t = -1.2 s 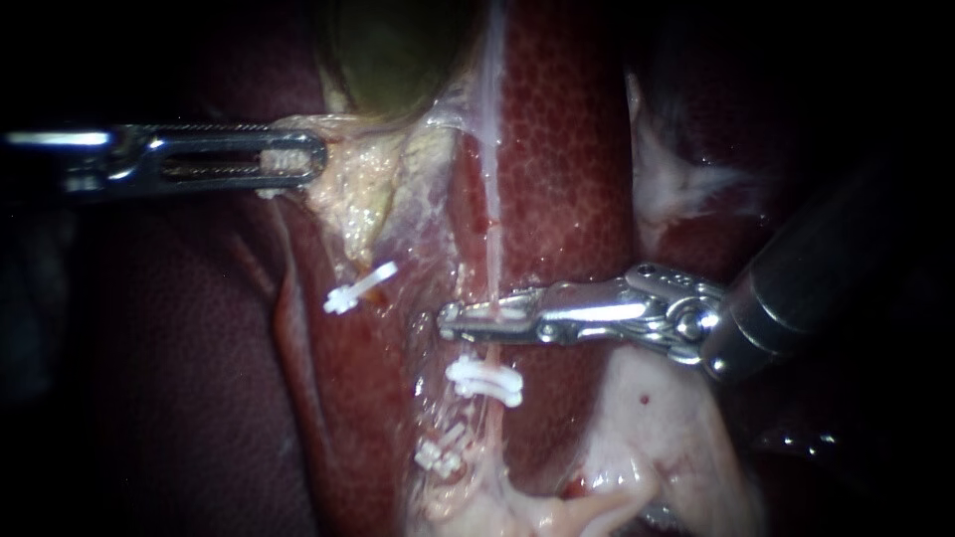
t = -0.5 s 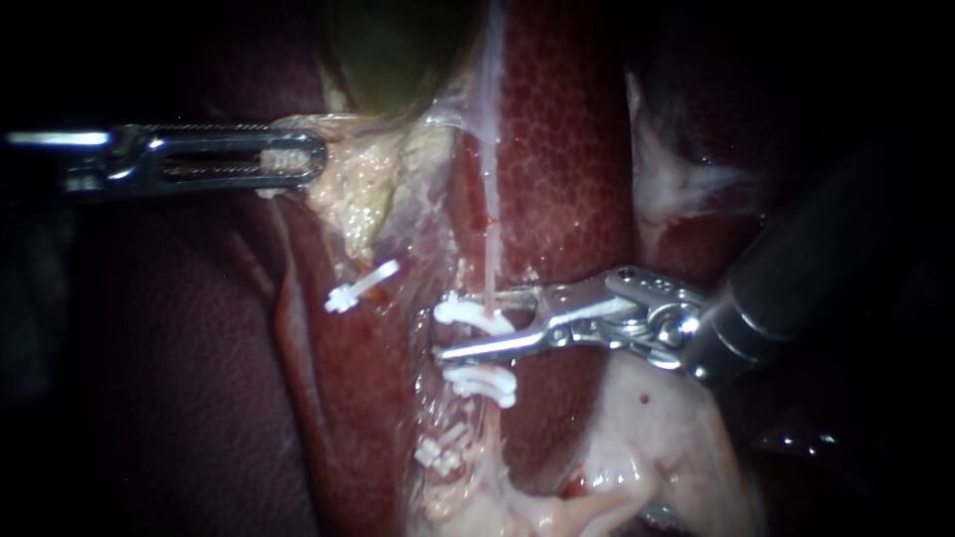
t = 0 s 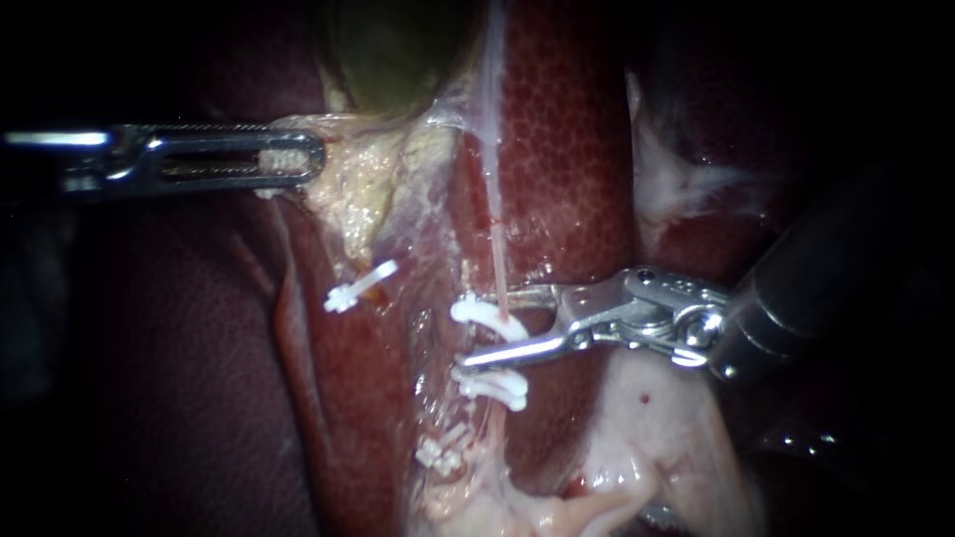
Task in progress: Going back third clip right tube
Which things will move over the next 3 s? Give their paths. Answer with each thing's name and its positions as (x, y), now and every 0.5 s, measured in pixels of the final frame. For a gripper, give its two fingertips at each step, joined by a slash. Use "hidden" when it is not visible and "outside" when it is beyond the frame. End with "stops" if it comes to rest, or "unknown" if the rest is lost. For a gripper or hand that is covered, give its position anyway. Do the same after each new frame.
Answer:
gallbladder with fatty tissue: (380, 107) (380, 104) (380, 107) (380, 106) (378, 107) (389, 113) (398, 116)
white surgical clip: (360, 288) (363, 283) (360, 287) (360, 286) (355, 288) (386, 300) (410, 307)
left gripper: (325, 157)/(321, 148) (325, 157)/(321, 148) (325, 158)/(321, 149) (324, 158)/(320, 149) (321, 158)/(317, 149) (351, 179)/(345, 167) (373, 194)/(367, 180)
right gripper: (463, 301)/(458, 362) (476, 289)/(467, 348) (460, 311)/(453, 377) (492, 291)/(487, 359) (565, 261)/(570, 342) (585, 255)/(592, 341) (588, 255)/(595, 343)

